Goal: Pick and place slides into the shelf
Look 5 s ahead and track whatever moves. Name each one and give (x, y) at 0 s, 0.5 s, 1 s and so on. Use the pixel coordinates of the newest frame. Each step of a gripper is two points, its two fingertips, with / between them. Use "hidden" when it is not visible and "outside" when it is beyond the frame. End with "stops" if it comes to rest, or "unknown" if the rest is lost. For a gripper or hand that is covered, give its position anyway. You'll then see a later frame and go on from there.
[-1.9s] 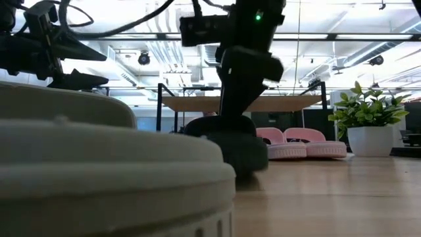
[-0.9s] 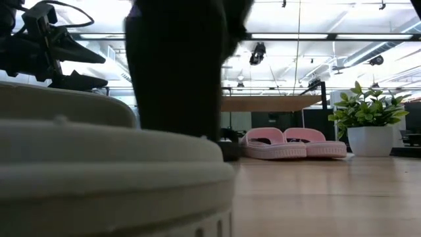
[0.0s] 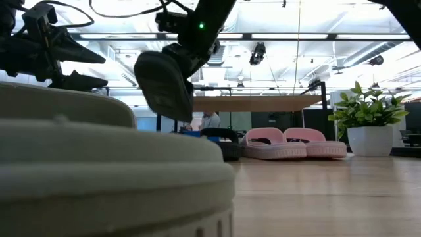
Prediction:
black slide sandal: (164, 83) (173, 101) (178, 118) (182, 134) (184, 141) (184, 142) stops
robot's right gripper: (178, 83)/(178, 83) (185, 95)/(185, 95) (187, 108)/(187, 108) (189, 125)/(192, 123) (187, 119)/(194, 115) (201, 134)/(205, 134) (182, 151)/(182, 151) (170, 145)/(170, 145) (151, 118)/(151, 118) (151, 113)/(151, 113) (153, 107)/(153, 107)

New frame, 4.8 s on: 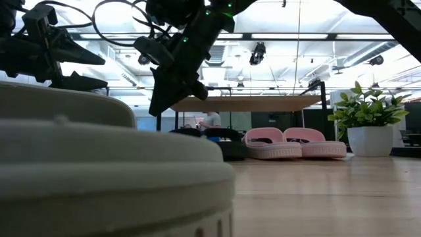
robot's left gripper: (104, 85)/(103, 67) (104, 85)/(103, 67) (104, 85)/(103, 67) (104, 83)/(103, 65) (108, 61)/(106, 37) (110, 56)/(107, 33) (102, 18)/outside (94, 7)/outside (91, 6)/outside (91, 1)/outside outside
robot's right gripper: (152, 113)/(152, 113) (161, 75)/(161, 75) (164, 42)/(164, 42) (176, 54)/(176, 54) (172, 44)/(173, 44) (177, 32)/(177, 33) (185, 36)/(186, 36) (190, 42)/(190, 42) (192, 45)/(193, 45) (198, 42)/(198, 42) (241, 25)/(241, 26)

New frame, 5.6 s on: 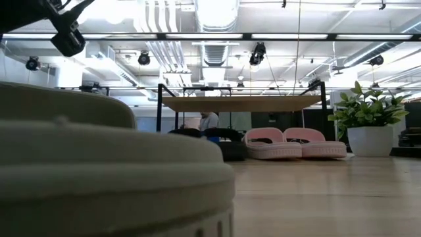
beige slide sandal: (109, 165) (109, 165) (109, 165) (109, 165) (109, 165) (137, 168) (133, 95) (227, 55) (262, 68) (262, 81) (262, 86)
robot's left gripper: (99, 0)/outside (93, 3)/outside outside (87, 3)/outside (89, 6)/outside (91, 9)/outside (91, 10)/outside (92, 19)/outside (100, 32)/(93, 10) (103, 38)/(97, 18) (102, 34)/(95, 14)
robot's right gripper: outside outside outside/(179, 21) (136, 61)/(147, 78) (101, 105)/(123, 109) (107, 144)/(119, 140) (137, 97)/(138, 97) (225, 56)/(226, 56) (272, 67)/(273, 67) (271, 90)/(272, 90) (272, 92)/(278, 90)

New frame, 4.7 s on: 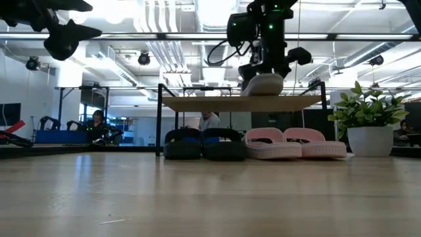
robot's left gripper: (102, 35)/(96, 16) (101, 35)/(95, 15) (97, 34)/(88, 11) (92, 38)/(86, 21) (70, 57)/(64, 48) (20, 76)/(11, 71) outside outside outside outside outside
robot's right gripper: (272, 91)/(273, 90) (271, 92)/(280, 88) (265, 74)/(276, 69) (251, 23)/(264, 24) (267, 19)/(280, 24) (330, 1)/(337, 10) (392, 38)/(396, 40) outside outside outside outside

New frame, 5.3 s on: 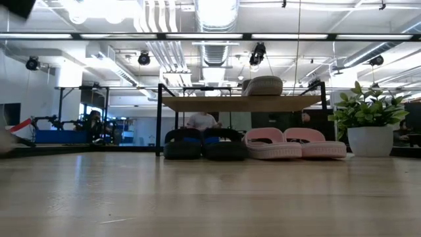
beige slide sandal: (3, 135) (137, 13) (189, 32) (212, 69) (219, 86) stops
robot's left gripper: outside outside (191, 34)/(191, 34) (212, 64)/(212, 64) (218, 79)/(218, 79) (220, 79)/(223, 82) (214, 61)/(220, 64) (201, 60)/(203, 59) (197, 64)/(197, 64) (197, 76)/(197, 76) (204, 85)/(204, 85)
robot's right gripper: outside outside (370, 48)/(391, 51) (340, 55)/(364, 57) (347, 56)/(373, 57) (347, 56)/(373, 57) (347, 55)/(372, 57) (316, 57)/(327, 57) (297, 75)/(297, 75) (286, 93)/(286, 93) (279, 93)/(279, 93)

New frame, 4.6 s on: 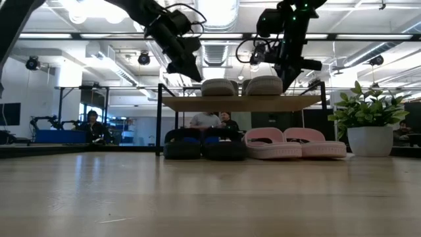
beige slide sandal: (220, 88) (220, 88) (220, 87) (222, 87) (223, 87) (224, 87) (225, 87) (229, 86) stops
robot's left gripper: (199, 79)/(199, 79) (205, 84)/(205, 84) (205, 87)/(205, 87) (196, 84)/(196, 84) (173, 76)/(173, 76) (161, 94)/(161, 94) (163, 90)/(163, 90) (162, 87)/(162, 87) (141, 94)/(141, 94) (145, 123)/(145, 123) (160, 143)/(160, 143)
robot's right gripper: (282, 93)/(282, 93) (277, 93)/(277, 93) (274, 92)/(274, 92) (280, 93)/(280, 93) (285, 74)/(285, 74) (285, 68)/(285, 68) (284, 72)/(284, 72) (284, 72)/(284, 72) (301, 71)/(301, 71) (295, 61)/(295, 61) (295, 59)/(295, 59)

